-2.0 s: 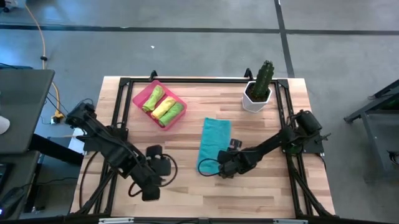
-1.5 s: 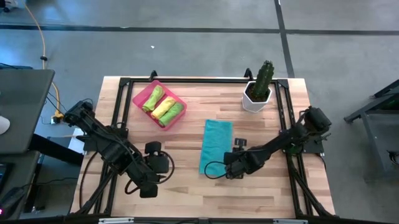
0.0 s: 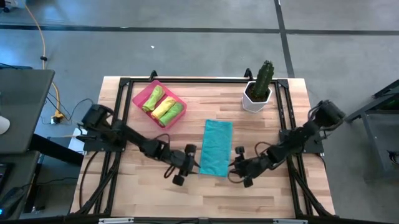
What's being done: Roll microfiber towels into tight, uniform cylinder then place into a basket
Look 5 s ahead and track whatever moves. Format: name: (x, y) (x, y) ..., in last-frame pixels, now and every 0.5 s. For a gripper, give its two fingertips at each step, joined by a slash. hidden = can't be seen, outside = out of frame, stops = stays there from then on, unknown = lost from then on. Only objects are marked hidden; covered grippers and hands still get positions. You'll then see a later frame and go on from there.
robot's left gripper: (200, 167)/(199, 172) (201, 165)/(198, 173) (202, 163)/(198, 169) (204, 165)/(199, 169) (204, 167)/(200, 170) (202, 169)/(201, 171) (203, 172)/(203, 172) (203, 174)/(203, 174) stops
robot's right gripper: (229, 171)/(228, 166) (226, 175)/(225, 170) (229, 174)/(228, 168) (231, 176)/(227, 170) (229, 176)/(227, 170) (230, 177)/(228, 171) (231, 175)/(230, 169) (231, 175)/(229, 169) (229, 180)/(226, 174) (227, 178)/(227, 177) (227, 177)/(227, 177)

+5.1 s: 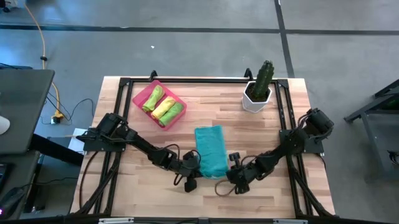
robot's left gripper: (203, 176)/(203, 176) (202, 176)/(202, 176) (196, 171)/(196, 171) (194, 169)/(194, 169) (193, 171)/(193, 171) (193, 171)/(193, 171) (193, 171)/(193, 171) (195, 174)/(195, 174) (191, 171)/(191, 171) (191, 168)/(191, 168) (192, 166)/(192, 166)
robot's right gripper: (228, 175)/(228, 175) (224, 174)/(224, 174) (221, 171)/(221, 171) (220, 167)/(221, 165) (219, 168)/(218, 163) (220, 172)/(219, 168) (220, 176)/(218, 169) (220, 176)/(220, 175) (218, 175)/(218, 175) (225, 176)/(225, 173) (215, 178)/(214, 173)

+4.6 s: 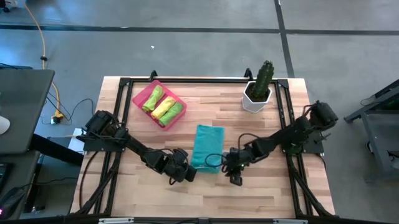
teal microfiber towel: (208, 149) (208, 148) (208, 148) (208, 148) (208, 149) (209, 151) (210, 152) (211, 151) (211, 152) (204, 157) (204, 156)
robot's left gripper: (191, 168)/(191, 168) (192, 166)/(192, 166) (192, 166)/(192, 166) (197, 170)/(197, 170) (198, 171)/(198, 172) (195, 169)/(194, 174) (198, 176)/(197, 182) (201, 167)/(200, 172) (201, 168)/(200, 172) (197, 179)/(197, 179) (196, 177)/(196, 177)
robot's right gripper: (226, 177)/(226, 172) (214, 178)/(213, 173) (214, 174)/(212, 168) (217, 172)/(216, 164) (220, 168)/(220, 165) (220, 169)/(220, 169) (217, 172)/(217, 172) (217, 171)/(217, 171) (216, 172)/(216, 171) (218, 180)/(217, 175) (221, 184)/(220, 180)

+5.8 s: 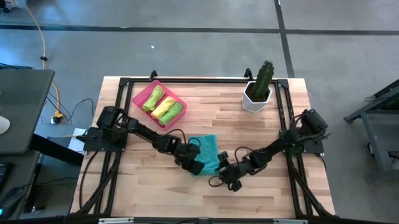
teal microfiber towel: (204, 155) (204, 155) (207, 155) (211, 157) (210, 161) (211, 160) (212, 160) (210, 162) (208, 163) stops
robot's left gripper: (197, 175)/(197, 175) (198, 176)/(198, 176) (197, 176)/(198, 178) (195, 163)/(194, 169) (195, 179)/(194, 186) (199, 173)/(198, 179) (202, 170)/(201, 175) (195, 189)/(195, 190) (198, 186)/(198, 186) stops
robot's right gripper: (218, 178)/(215, 170) (217, 173)/(216, 167) (219, 170)/(219, 170) (221, 176)/(221, 176) (219, 176)/(219, 176) (219, 177)/(219, 177) (219, 178)/(219, 178) (220, 177)/(219, 172) (222, 181)/(220, 176) (222, 180)/(219, 173) (220, 176)/(219, 172)

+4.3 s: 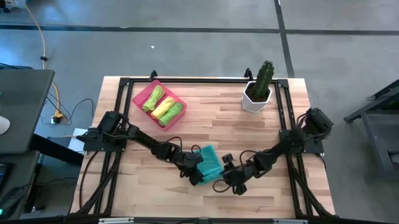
robot's left gripper: (198, 186)/(199, 186) (199, 185)/(199, 186) (199, 184)/(200, 187) (199, 177)/(197, 183) (202, 177)/(202, 184) (201, 178)/(201, 184) stops
robot's right gripper: (222, 180)/(220, 174) (220, 178)/(218, 170) (221, 175)/(221, 174) (223, 183)/(223, 183) (219, 177)/(219, 177) (219, 177)/(219, 177) (222, 180)/(221, 177) (222, 177)/(219, 172) (222, 179)/(220, 174) (221, 178)/(219, 173) (220, 175)/(217, 169)

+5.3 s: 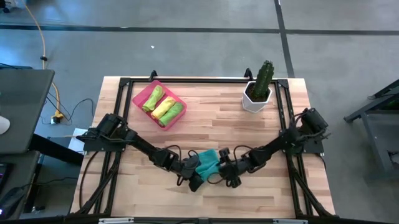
teal microfiber towel: (206, 166) (207, 171) (208, 177) (208, 171) stops
robot's right gripper: (219, 173)/(216, 165) (219, 169)/(219, 169) (222, 180)/(222, 180) (221, 176)/(221, 176) (222, 176)/(222, 176) (224, 175)/(223, 172) (224, 176)/(221, 170) (222, 177)/(220, 172) (219, 173)/(217, 168) (218, 171)/(216, 166) (219, 173)/(219, 173)

